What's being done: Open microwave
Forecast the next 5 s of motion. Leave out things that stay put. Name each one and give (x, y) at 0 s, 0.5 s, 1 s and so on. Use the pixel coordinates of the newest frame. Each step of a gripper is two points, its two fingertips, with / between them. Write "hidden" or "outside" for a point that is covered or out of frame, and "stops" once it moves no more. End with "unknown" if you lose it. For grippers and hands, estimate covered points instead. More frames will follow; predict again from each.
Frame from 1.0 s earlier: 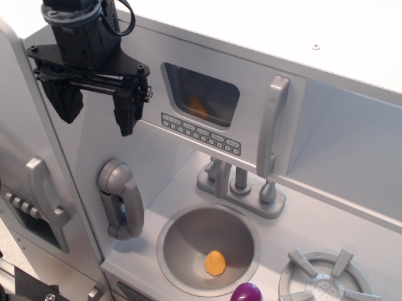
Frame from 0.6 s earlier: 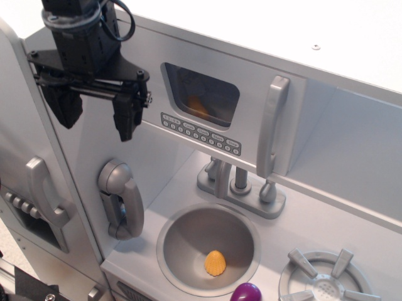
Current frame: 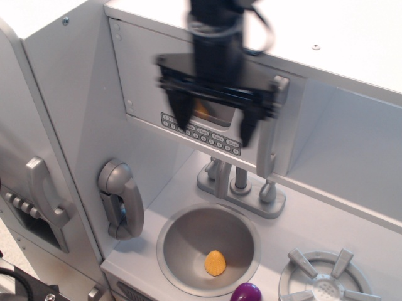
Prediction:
grey microwave door: (205, 97) (205, 97) (205, 97) (205, 97) (202, 103) (199, 108) (197, 110) (197, 110) (197, 110) (184, 119) (145, 135)
black robot gripper: (183, 130)/(245, 146) (224, 134)/(283, 154) (238, 118)/(295, 135) (255, 123)/(284, 130) (247, 134)/(269, 140) (212, 155)/(261, 177) (236, 191)/(303, 226) (324, 165)/(392, 192) (312, 127)/(376, 149) (239, 119)/(293, 140) (175, 127)/(222, 152)

